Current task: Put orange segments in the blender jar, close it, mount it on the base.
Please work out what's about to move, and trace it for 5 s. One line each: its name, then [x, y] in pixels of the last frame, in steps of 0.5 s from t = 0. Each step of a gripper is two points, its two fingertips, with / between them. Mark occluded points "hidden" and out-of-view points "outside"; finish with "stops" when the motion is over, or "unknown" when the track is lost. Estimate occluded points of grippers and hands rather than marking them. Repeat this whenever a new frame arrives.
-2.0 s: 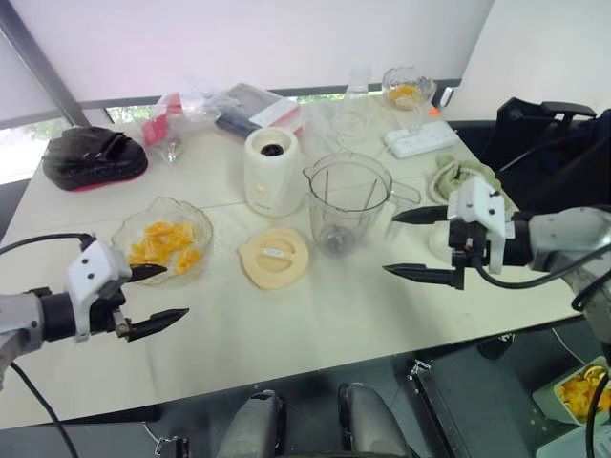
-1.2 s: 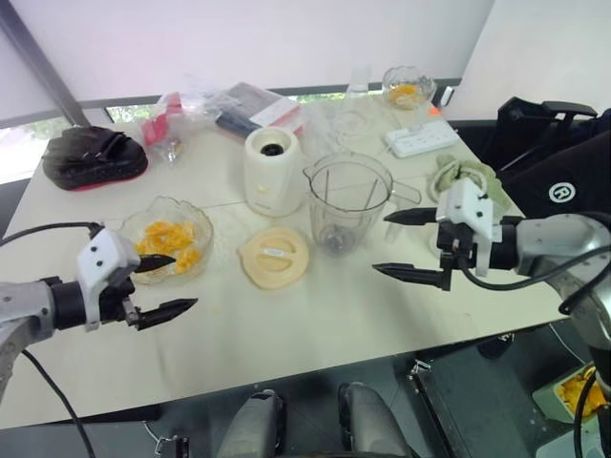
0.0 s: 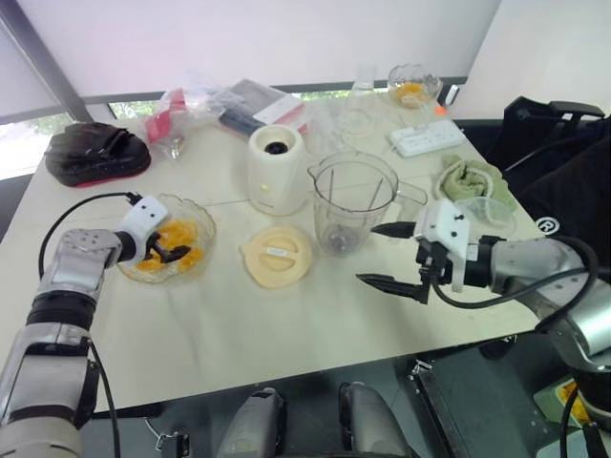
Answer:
orange segment: [188, 260] [188, 260] [188, 260] [188, 260] [188, 260] [188, 260] [188, 260] [188, 258] [186, 259] [209, 174] [257, 88]
left gripper: [164, 236]/[192, 248] [175, 238]/[201, 254] [180, 245]/[203, 256] [190, 252]/[200, 257] [186, 238]/[192, 241] [175, 225]/[186, 228] [171, 252]/[199, 260] [184, 255]/[189, 258] [181, 254]/[186, 257] [205, 171]/[210, 174] [253, 86]/[258, 89]
right gripper: [369, 230]/[355, 276] [366, 231]/[352, 277] [367, 230]/[353, 276] [368, 225]/[352, 272] [366, 221]/[350, 267] [359, 221]/[344, 267] [353, 220]/[338, 267] [355, 223]/[339, 268] [356, 223]/[339, 268] [351, 220]/[336, 265] [348, 217]/[335, 263]

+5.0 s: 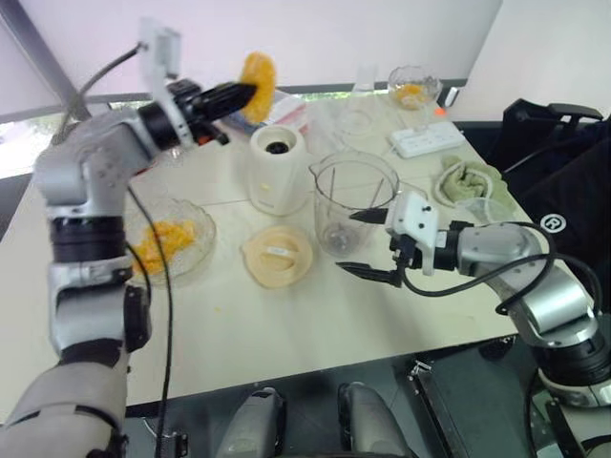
orange segment: [257, 88] [343, 149] [341, 229] stops
left gripper: [253, 86]/[258, 89] [343, 124]/[352, 134] [354, 148]/[373, 176] [349, 68]/[375, 100] [284, 212]/[300, 248] [291, 225]/[307, 261] [296, 233]/[312, 270] [298, 237]/[314, 274] [294, 234]/[311, 269] stops
right gripper: [348, 217]/[335, 263] [371, 228]/[351, 273] [405, 230]/[377, 272] [458, 219]/[423, 256] [487, 219]/[442, 240] [514, 226]/[466, 237] [534, 241]/[488, 243] [547, 249]/[502, 246] [547, 243]/[504, 240] [542, 239]/[504, 236] [541, 239]/[503, 236]

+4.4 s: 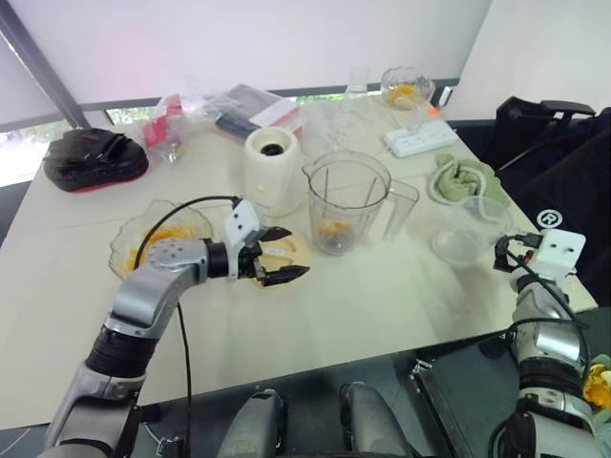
clear plastic measuring cup: [472, 230] [472, 230] [472, 230] [472, 230] [484, 232] [489, 226] [494, 216] [475, 167] [440, 115] [412, 113] [387, 122]
left gripper: [292, 233]/[310, 268] [291, 232]/[310, 267] [291, 231]/[309, 267] [290, 231]/[308, 266] [292, 230]/[310, 265] [293, 231]/[312, 266] [296, 232]/[314, 268] [296, 225]/[316, 260] [294, 212]/[317, 244] [290, 208]/[315, 238] [285, 206]/[312, 236]
right gripper: [542, 239]/[504, 236] [541, 239]/[503, 236] [540, 239]/[503, 236] [539, 239]/[502, 237] [528, 235]/[516, 233] [529, 229]/[522, 228] [534, 221]/[527, 220] [520, 161]/[513, 162] [488, 90]/[483, 94] [460, 78]/[455, 83] [433, 81]/[429, 87]

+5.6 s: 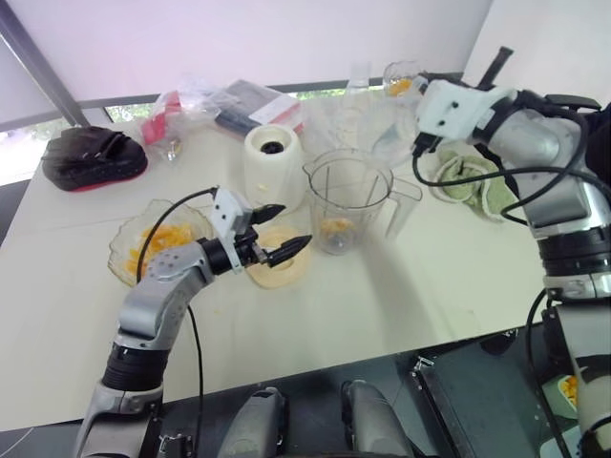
clear plastic measuring cup: [378, 129] [384, 124] [455, 109] [463, 154] [468, 194] [462, 214] stops
left gripper: [285, 206]/[312, 236] [287, 207]/[313, 237] [288, 209]/[313, 239] [289, 211]/[313, 240] [285, 215]/[310, 244] [285, 215]/[310, 244] [287, 214]/[311, 244] [288, 213]/[312, 242] [280, 212]/[299, 244] [263, 219]/[265, 258] [262, 223]/[261, 252]
right gripper: [421, 87]/[417, 93] [433, 86]/[429, 92] [500, 86]/[494, 87] [515, 150]/[508, 149] [509, 200]/[502, 199] [500, 216]/[494, 215] [515, 225]/[490, 224] [530, 236]/[487, 235] [482, 231]/[449, 239] [396, 239]/[378, 269] [371, 237]/[351, 273]

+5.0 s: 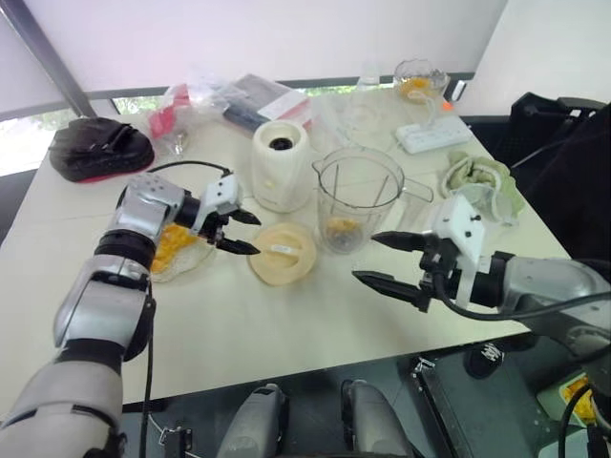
orange segment: [337, 228] [337, 228] [337, 228] [337, 228] [337, 228] [337, 228] [337, 228] [337, 228] [335, 227] [324, 232] [311, 235]
pale yellow blender lid: [276, 258] [276, 258] [276, 258] [282, 256] [282, 258] [274, 229] [268, 213] [261, 213] [249, 207] [285, 186] [338, 172]
clear blender jar: [350, 202] [350, 202] [350, 202] [350, 202] [350, 202] [350, 202] [350, 202] [350, 202] [349, 200] [337, 203] [322, 206]
left gripper: [262, 223]/[261, 252] [281, 226]/[280, 254] [284, 231]/[284, 258] [289, 239]/[288, 265] [289, 247]/[289, 258] [280, 218]/[283, 230] [273, 201]/[277, 214] [264, 201]/[269, 214] [253, 195]/[259, 208] [289, 172]/[293, 188] [344, 157]/[346, 176]
right gripper: [371, 237]/[351, 273] [385, 233]/[362, 267] [393, 234]/[368, 266] [400, 236]/[373, 267] [403, 232]/[375, 262] [422, 223]/[385, 237] [436, 219]/[395, 224] [427, 207]/[388, 208] [406, 202]/[399, 202] [393, 204]/[386, 204] [377, 205]/[370, 205]

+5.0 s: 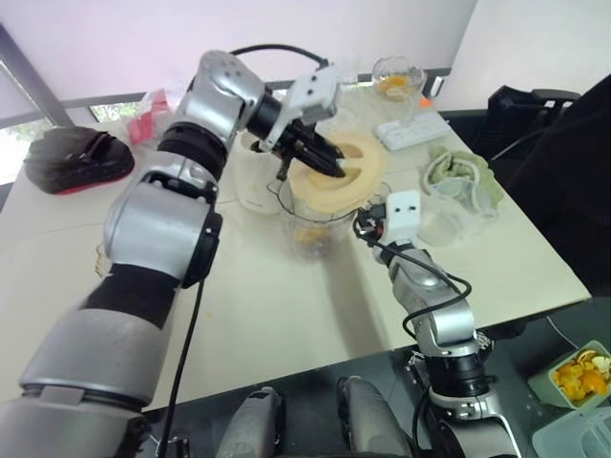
orange segment: [311, 235] [316, 235] [322, 238] [327, 240] [329, 241] [328, 242] [327, 242] [321, 240] [316, 230] [334, 154] [278, 82]
pale yellow blender lid: [338, 172] [324, 185] [327, 194] [333, 197] [336, 197] [335, 195] [332, 193] [324, 193] [321, 179] [347, 70] hidden
clear blender jar: [322, 206] [326, 207] [330, 210] [336, 213] [338, 215] [337, 214] [335, 213] [328, 212] [325, 201] [347, 111] [284, 38]
left gripper: [344, 157]/[346, 176] [333, 175]/[331, 192] [337, 184]/[335, 200] [342, 187]/[342, 202] [345, 186]/[346, 201] [344, 183]/[345, 198] [341, 179]/[344, 196] [325, 150]/[333, 171] [276, 93]/[292, 106] [250, 218]/[270, 235] [238, 206]/[264, 219]
right gripper: [377, 205]/[370, 205] [380, 207]/[373, 207] [384, 210]/[377, 210] [389, 214]/[382, 214] [390, 215]/[384, 215] [390, 211]/[384, 211] [388, 210]/[382, 210] [383, 209]/[376, 209] [383, 194]/[377, 194] [416, 93]/[410, 93] [357, 19]/[350, 19]

